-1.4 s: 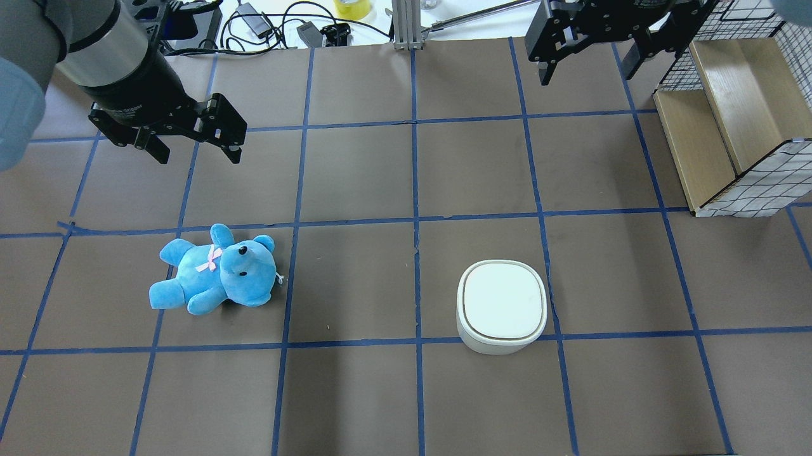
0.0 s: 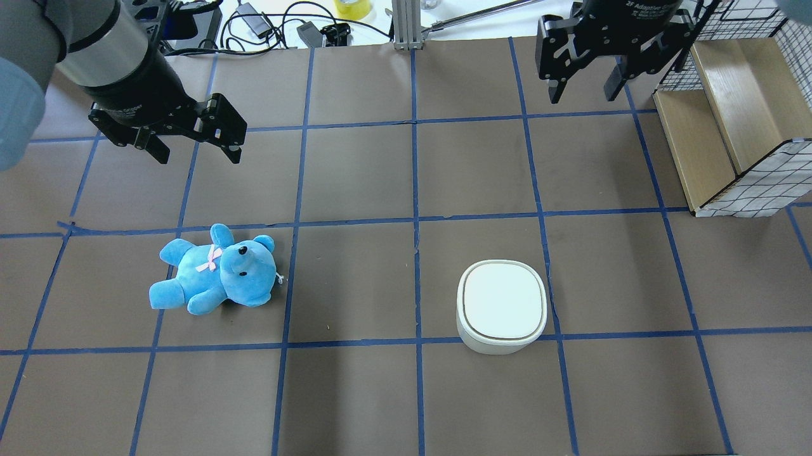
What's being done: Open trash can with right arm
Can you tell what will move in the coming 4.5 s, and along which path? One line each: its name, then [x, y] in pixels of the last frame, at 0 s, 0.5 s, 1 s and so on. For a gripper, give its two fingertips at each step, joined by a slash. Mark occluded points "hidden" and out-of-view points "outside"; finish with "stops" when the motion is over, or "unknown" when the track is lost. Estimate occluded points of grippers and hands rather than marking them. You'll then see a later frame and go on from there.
robot's right gripper: [555, 103]/[605, 101] [552, 170]/[553, 170] [523, 238]/[523, 238] [517, 278]/[517, 278] [517, 293]/[517, 293] [514, 289]/[515, 289] [503, 217]/[558, 214] [559, 121]/[638, 119] [567, 97]/[646, 94] [566, 98]/[644, 94]

